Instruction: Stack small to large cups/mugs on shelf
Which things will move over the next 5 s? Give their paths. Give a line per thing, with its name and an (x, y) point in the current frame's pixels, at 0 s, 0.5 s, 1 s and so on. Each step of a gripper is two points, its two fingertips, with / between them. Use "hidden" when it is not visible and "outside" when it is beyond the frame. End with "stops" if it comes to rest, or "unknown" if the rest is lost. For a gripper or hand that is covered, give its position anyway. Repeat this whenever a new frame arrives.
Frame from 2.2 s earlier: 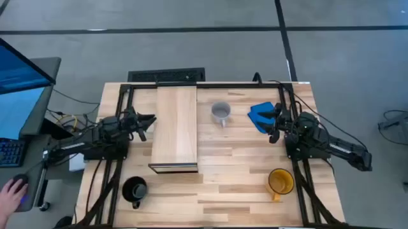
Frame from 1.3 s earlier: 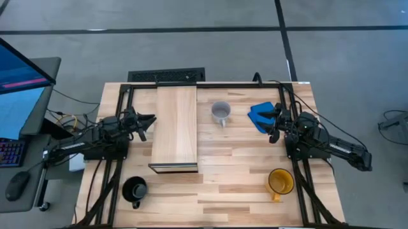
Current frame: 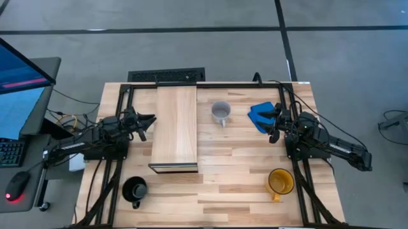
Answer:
robot's left gripper: (155, 116)/(156, 118) (155, 116)/(156, 118) (155, 116)/(156, 118) (155, 115)/(156, 118) (154, 114)/(157, 119) (154, 113)/(157, 119) (155, 114)/(157, 120) (156, 116)/(158, 122) (146, 118)/(146, 127) (144, 117)/(143, 126) (146, 121)/(144, 130)

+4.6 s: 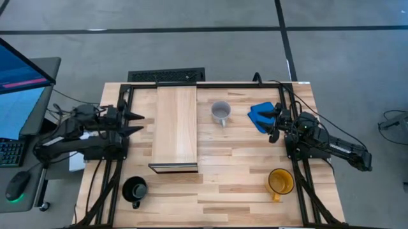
robot's right gripper: (256, 121)/(257, 112) (256, 121)/(257, 112) (259, 119)/(260, 110) (264, 128)/(261, 118) (268, 134)/(262, 124) (269, 149)/(266, 144) (268, 164)/(271, 162) (277, 176)/(284, 173) (282, 192)/(291, 190) (276, 194)/(285, 192) (272, 204)/(281, 202)

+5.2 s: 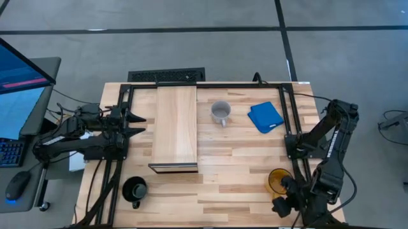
amber glass mug: (280, 183) (280, 183) (280, 183) (280, 183) (280, 183) (280, 182) (279, 178) (278, 175) (276, 172) (277, 170) (277, 167)
robot's right gripper: (272, 211)/(280, 207) (269, 214)/(278, 214) (268, 211)/(278, 211) (272, 199)/(283, 199) (271, 199)/(282, 200) (271, 196)/(282, 197) (265, 193)/(276, 193) (262, 191)/(273, 190) (258, 187)/(269, 187) (263, 181)/(274, 181) (261, 183)/(272, 183)

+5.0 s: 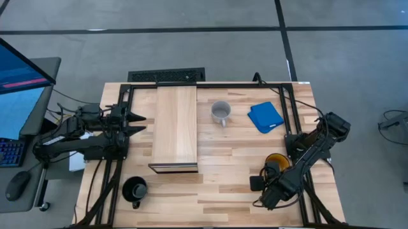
amber glass mug: (277, 167) (277, 165) (278, 164) (274, 162) (276, 164) (274, 163) (266, 161) (255, 150) (242, 127) (231, 104) (212, 87)
robot's right gripper: (261, 183)/(272, 183) (262, 178)/(273, 179) (263, 177)/(274, 177) (266, 177)/(273, 177) (268, 179)/(275, 179) (269, 180)/(274, 180) (265, 181)/(269, 180) (257, 170)/(261, 169) (247, 148)/(251, 145) (239, 120)/(242, 117) (219, 102)/(222, 99)

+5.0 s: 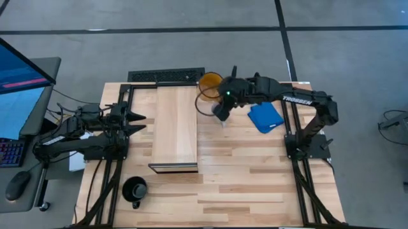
amber glass mug: (212, 87) (207, 85) (198, 89) (189, 92) (186, 92) (183, 93) (181, 94) (181, 94) (181, 96) stops
robot's right gripper: (219, 102)/(222, 99) (217, 98)/(219, 94) (209, 97)/(210, 93) (201, 101)/(202, 97) (197, 103)/(197, 99) (198, 100)/(198, 97) (196, 99)/(196, 95) (196, 99)/(196, 95) (196, 102)/(196, 98) stops

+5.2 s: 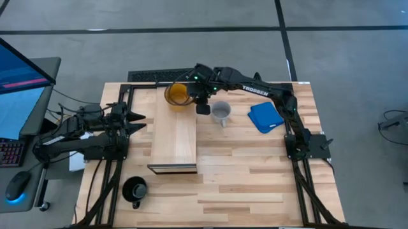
robot's right gripper: (193, 102)/(193, 97) (193, 101)/(193, 95) (193, 100)/(193, 95) (193, 102)/(193, 94) (193, 102)/(193, 92) (194, 102)/(194, 93) (210, 102)/(210, 93) (223, 100)/(224, 90) (229, 94)/(233, 85) (223, 105)/(225, 94) (226, 104)/(232, 98)

